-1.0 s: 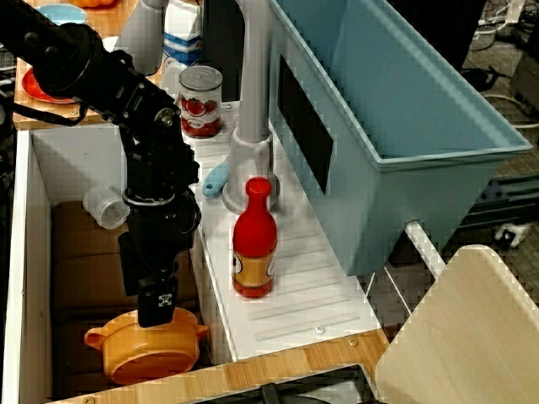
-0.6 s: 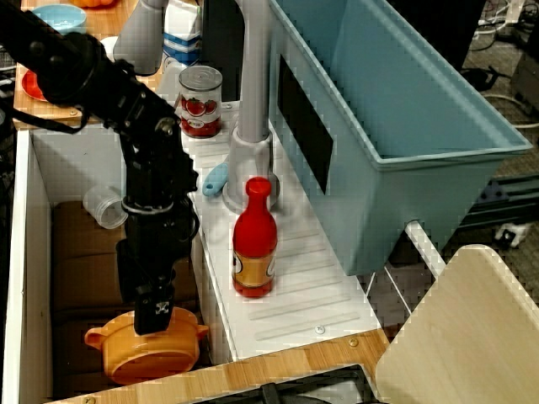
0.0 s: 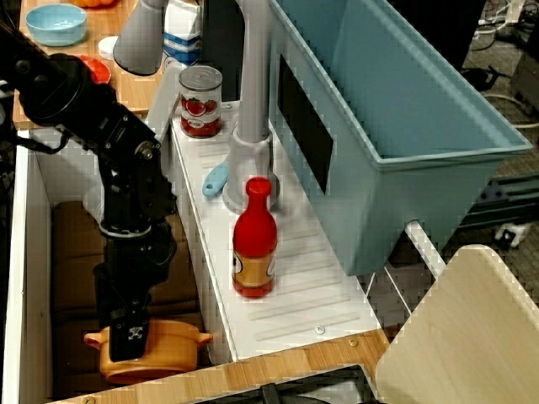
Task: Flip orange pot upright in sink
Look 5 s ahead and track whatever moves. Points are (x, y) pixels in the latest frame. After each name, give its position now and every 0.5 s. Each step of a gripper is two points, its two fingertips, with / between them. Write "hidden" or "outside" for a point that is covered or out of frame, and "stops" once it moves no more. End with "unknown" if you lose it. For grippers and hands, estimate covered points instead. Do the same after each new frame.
orange pot: (148, 350) (149, 339) (152, 325) (148, 326) (141, 325) (150, 324) (164, 335) stops
black robot gripper: (125, 358)/(110, 326) (122, 364)/(112, 340) (124, 363)/(117, 350) (117, 366)/(111, 353) (99, 368)/(92, 352) (100, 360)/(91, 336) (98, 359)/(83, 313) stops

